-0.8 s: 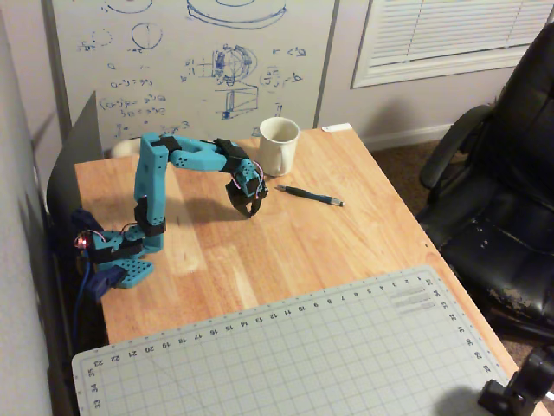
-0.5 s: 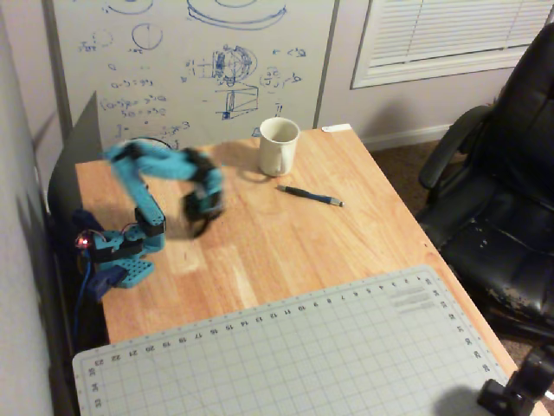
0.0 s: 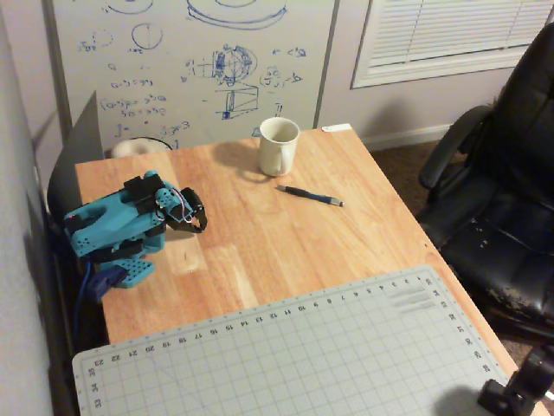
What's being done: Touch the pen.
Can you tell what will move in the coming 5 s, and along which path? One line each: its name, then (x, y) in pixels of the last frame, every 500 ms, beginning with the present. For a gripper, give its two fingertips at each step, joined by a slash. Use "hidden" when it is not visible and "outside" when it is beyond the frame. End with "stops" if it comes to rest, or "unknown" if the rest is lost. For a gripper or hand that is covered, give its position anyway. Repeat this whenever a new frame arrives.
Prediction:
robot gripper: (200, 231)/(204, 229) (200, 231)/(204, 229) (200, 231)/(204, 229) (203, 226)/(207, 223) (205, 220)/(209, 217) (208, 214)/(212, 211) (260, 197)/(264, 194) (296, 194)/(299, 191) (307, 189)/(311, 186) stops

